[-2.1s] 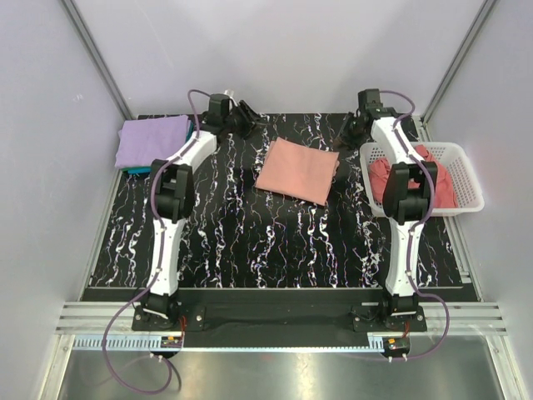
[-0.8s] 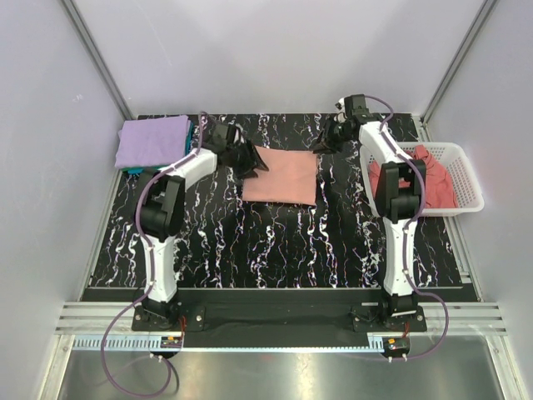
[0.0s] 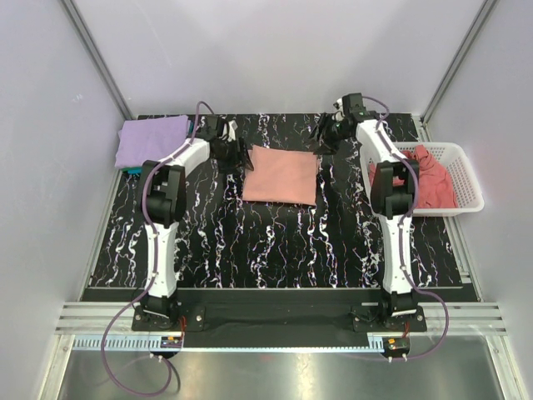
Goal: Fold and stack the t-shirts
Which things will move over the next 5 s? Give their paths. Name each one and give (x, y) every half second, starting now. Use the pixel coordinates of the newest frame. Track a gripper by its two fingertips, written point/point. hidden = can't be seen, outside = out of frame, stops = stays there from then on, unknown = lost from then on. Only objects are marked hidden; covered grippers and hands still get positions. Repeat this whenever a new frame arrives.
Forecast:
folded salmon-pink t-shirt: (281, 175) (281, 175) (281, 175) (280, 175) (272, 170) (245, 155) (211, 145) (173, 134) (149, 136) (147, 138) (145, 140)
robot's left gripper: (238, 172)/(253, 168) (242, 172)/(255, 168) (245, 172)/(255, 168) (251, 173)/(253, 173) (245, 155)/(245, 155) (221, 138)/(221, 138) (191, 125)/(191, 125) (157, 114)/(157, 114) (116, 131)/(128, 127) (151, 128)/(173, 123) (161, 129)/(183, 125)
robot's right gripper: (304, 146)/(314, 153) (311, 124)/(323, 132) (312, 131)/(325, 139) (312, 129)/(325, 137) (312, 125)/(325, 134) (312, 123)/(324, 132) (310, 120)/(322, 129) (307, 120)/(319, 130) (310, 121)/(320, 131) (317, 118)/(328, 129) (318, 119)/(329, 131)

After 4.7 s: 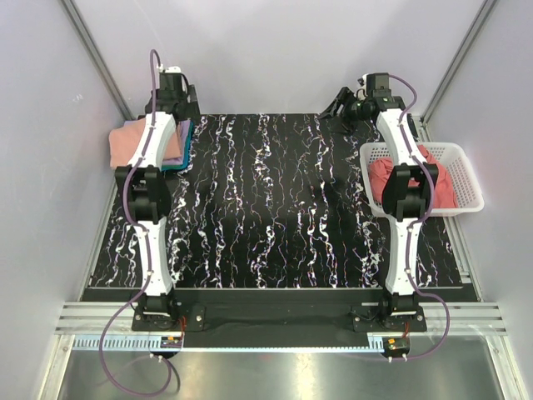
folded salmon-pink t-shirt: (145, 140) (145, 140) (151, 147) (153, 147) stops
robot's left gripper: (168, 118)/(191, 114) (146, 147)/(167, 140) (168, 158)/(189, 154) (154, 150)/(176, 145) (134, 159)/(149, 153) (115, 151)/(135, 144) (134, 155)/(156, 147) (222, 159)/(240, 156) (181, 140)/(188, 137) (134, 143)/(135, 142) (117, 140)/(117, 140)
robot's right gripper: (318, 119)/(329, 130) (315, 119)/(327, 130) (314, 120)/(325, 131) (314, 121)/(326, 132) (313, 117)/(325, 127) (311, 119)/(323, 129) (306, 121)/(323, 135) (309, 136)/(329, 149) (315, 137)/(335, 150) (309, 128)/(327, 141) (306, 131)/(323, 143)

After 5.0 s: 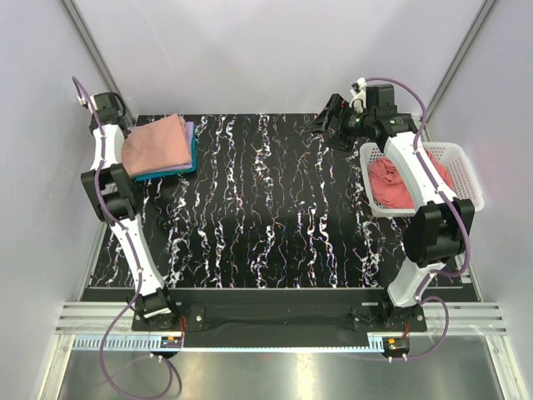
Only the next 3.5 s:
robot's left gripper: (117, 141)/(117, 141) (116, 144)/(119, 141) (119, 137)/(125, 133) (115, 162)/(122, 158) (115, 167)/(120, 164) (110, 154)/(123, 146) (189, 150)/(215, 141) (230, 164)/(255, 162)
robot's right gripper: (306, 131)/(323, 143) (305, 128)/(322, 141) (305, 129)/(320, 143) (305, 130)/(320, 143) (304, 128)/(319, 142) (306, 128)/(322, 143) (318, 133)/(337, 148) (327, 147)/(347, 161)

